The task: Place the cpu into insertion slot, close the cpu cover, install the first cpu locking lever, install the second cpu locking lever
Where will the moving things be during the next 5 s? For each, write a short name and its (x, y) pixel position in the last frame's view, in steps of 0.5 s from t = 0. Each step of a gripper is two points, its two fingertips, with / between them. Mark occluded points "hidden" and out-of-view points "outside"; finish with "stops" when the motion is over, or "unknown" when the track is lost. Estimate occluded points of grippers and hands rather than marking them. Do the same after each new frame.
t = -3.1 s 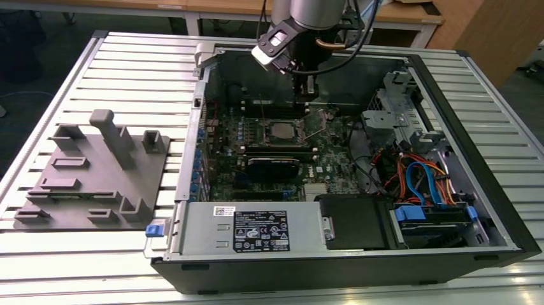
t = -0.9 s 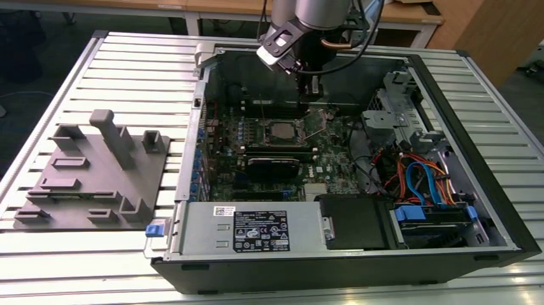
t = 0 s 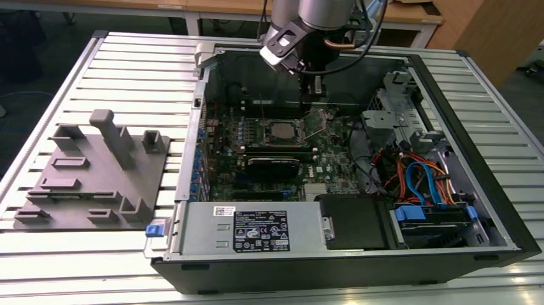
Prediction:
gripper: (302, 115)/(302, 115) (303, 115)/(303, 115) (307, 116)/(307, 115) (311, 116)/(311, 116) (312, 117)/(312, 117) (313, 117)/(313, 117) stops

